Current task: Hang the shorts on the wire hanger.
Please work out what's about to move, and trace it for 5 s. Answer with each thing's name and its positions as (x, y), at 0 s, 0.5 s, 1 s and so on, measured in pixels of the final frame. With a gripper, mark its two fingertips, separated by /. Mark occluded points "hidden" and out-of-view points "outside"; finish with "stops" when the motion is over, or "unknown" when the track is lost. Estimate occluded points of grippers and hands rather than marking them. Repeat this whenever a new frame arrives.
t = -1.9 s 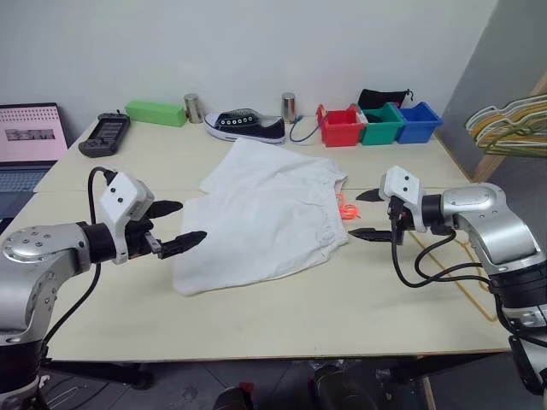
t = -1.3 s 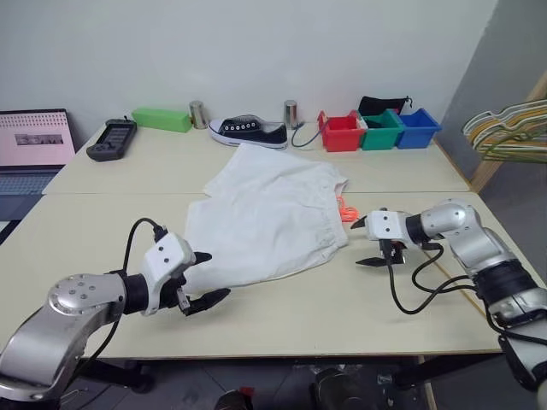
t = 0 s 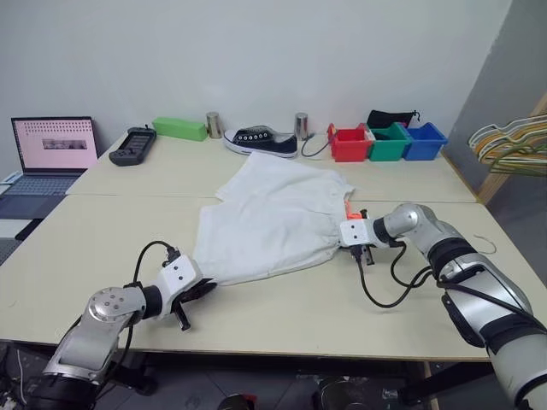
white shorts: (273, 220) (276, 237) (280, 257) (281, 269) (273, 270) (266, 270) (266, 270) (266, 271) (259, 271) stops
yellow wire hanger: (452, 271) (459, 275) (465, 279) (467, 279) (456, 269) (447, 261) (443, 264) (429, 267) (411, 222) (375, 170) (306, 157)
left gripper: (214, 279)/(217, 284) (203, 287)/(206, 299) (195, 296)/(197, 317) (204, 288)/(206, 320) (275, 249)/(282, 286) (319, 228)/(330, 269) (324, 229)/(335, 271) (317, 224)/(329, 263) (293, 196)/(308, 229) (262, 169)/(279, 197) (262, 173)/(278, 202)
right gripper: (339, 241)/(339, 245) (340, 267)/(344, 280) (340, 299)/(350, 323) (356, 306)/(367, 339) (426, 278)/(414, 299) (474, 269)/(451, 279) (466, 282)/(463, 284) (473, 276)/(470, 278) (452, 222)/(450, 225) (419, 158)/(418, 162) (344, 135)/(343, 138)

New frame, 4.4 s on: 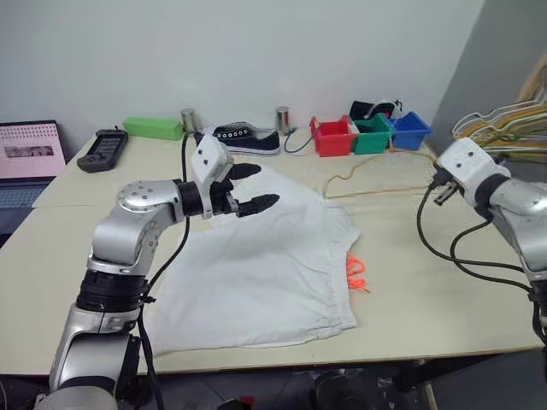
yellow wire hanger: (389, 173) (320, 160) (297, 158) (293, 158) (295, 158) (287, 161) (290, 196) (293, 205) (301, 203) (301, 202) (309, 199)
left gripper: (262, 168)/(279, 196) (262, 172)/(278, 201) (261, 188)/(275, 215) (263, 204)/(268, 214) (261, 204)/(264, 209) (244, 198)/(247, 202) (241, 204)/(242, 208) (240, 205)/(240, 208) (249, 202)/(249, 206) (250, 199)/(250, 205) (254, 180)/(256, 205)
right gripper: (434, 163)/(432, 167) (359, 140)/(358, 143) (334, 133)/(332, 137) (329, 131)/(328, 135) (330, 132)/(329, 136) (346, 150)/(337, 177) (344, 163)/(341, 202) (348, 174)/(348, 212) (351, 178)/(350, 212) (351, 189)/(351, 206) (358, 204)/(358, 208)

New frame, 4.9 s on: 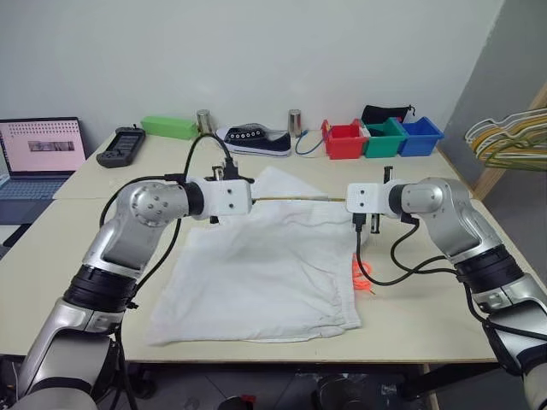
white shorts: (267, 267) (267, 267) (270, 266) (273, 266) (275, 266) (273, 264) (267, 260) (272, 262) (281, 257) (285, 257) (280, 242)
yellow wire hanger: (302, 199) (358, 201) (401, 265) (427, 308) (409, 308) (394, 293) (385, 271) (388, 258) (392, 242) (407, 247) (391, 211)
left gripper: (255, 180)/(255, 202) (249, 178)/(262, 222) (258, 212)/(274, 255) (267, 234)/(283, 277) (264, 231)/(279, 274) (262, 228)/(277, 270) (262, 226)/(277, 269) (262, 223)/(278, 265) (262, 221)/(279, 262) (265, 217)/(281, 259) (260, 192)/(273, 234)
right gripper: (352, 198)/(352, 202) (394, 243)/(392, 246) (420, 338)/(420, 341) (428, 396)/(429, 400) (404, 388)/(404, 392) (384, 361)/(384, 364) (372, 324)/(372, 327) (377, 309)/(377, 312) (380, 294)/(380, 298) (397, 304)/(397, 307) (387, 270)/(387, 273)

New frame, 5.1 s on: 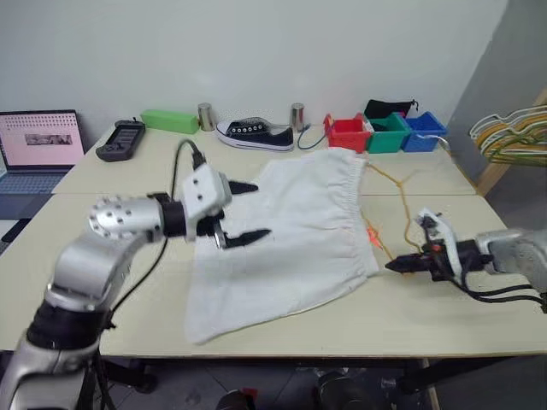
white shorts: (279, 239) (258, 253) (246, 258) (242, 257) (241, 257) (240, 257) (237, 256) (235, 255) (235, 255) (240, 258) (252, 257)
yellow wire hanger: (388, 206) (310, 198) (283, 203) (270, 201) (270, 204) (271, 207) (269, 205) (266, 202) (264, 202) (260, 211) (260, 211)
left gripper: (259, 188)/(272, 231) (245, 129)/(250, 178) (255, 167)/(246, 207) (243, 178)/(237, 207) (240, 187)/(236, 207) (237, 195)/(236, 207) (232, 199)/(233, 206) (229, 197)/(231, 204) (228, 197)/(229, 204) (223, 211)/(225, 216) (213, 210)/(215, 214)
right gripper: (385, 264)/(385, 267) (345, 229)/(344, 232) (326, 223)/(325, 226) (325, 218)/(324, 224) (334, 213)/(330, 228) (343, 207)/(337, 232) (347, 215)/(340, 243) (312, 247)/(307, 251) (315, 242)/(313, 245) (325, 235)/(325, 238) (327, 216)/(327, 219)

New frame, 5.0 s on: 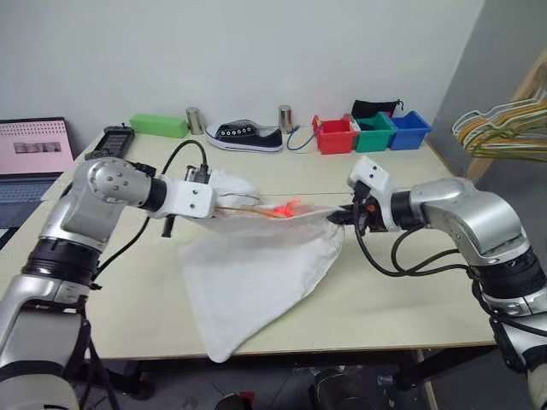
white shorts: (252, 257) (291, 241) (297, 239) (297, 241) (298, 241) (298, 241) (300, 241) (304, 236) (366, 231) (459, 222) (470, 215)
yellow wire hanger: (260, 211) (274, 199) (273, 208) (275, 211) (276, 211) (277, 208) (292, 208) (332, 191) (432, 211) (531, 189) (534, 175)
left gripper: (213, 210)/(215, 214) (243, 196)/(244, 202) (242, 203)/(243, 208) (243, 205)/(244, 210) (244, 205)/(244, 210) (244, 202)/(244, 209) (252, 182)/(248, 219) (245, 146)/(255, 191) (348, 167)/(362, 211) (411, 142)/(426, 192) (426, 135)/(440, 188)
right gripper: (327, 216)/(327, 219) (314, 200)/(307, 215) (336, 184)/(328, 223) (332, 201)/(328, 237) (331, 211)/(330, 234) (331, 216)/(331, 220) (334, 220)/(334, 224) (359, 240)/(358, 243) (427, 255)/(425, 258) (515, 239)/(511, 242) (524, 216)/(521, 219)

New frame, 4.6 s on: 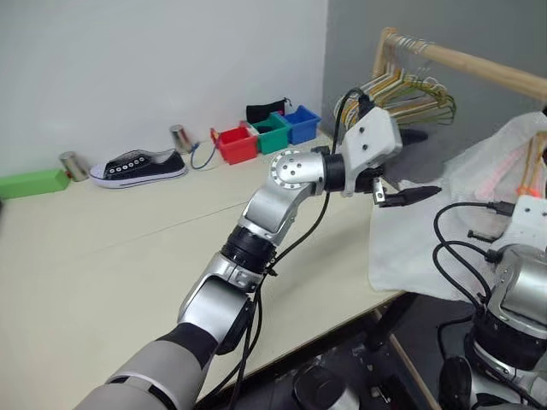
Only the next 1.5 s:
white shorts: (466, 214) (471, 216) (476, 218) (479, 219)
left gripper: (429, 136)/(442, 189) (426, 135)/(439, 188) (422, 134)/(436, 186) (408, 140)/(422, 190)
right gripper: (519, 224)/(515, 226) (526, 215)/(522, 218) (533, 205)/(529, 209) (544, 186)/(511, 173)

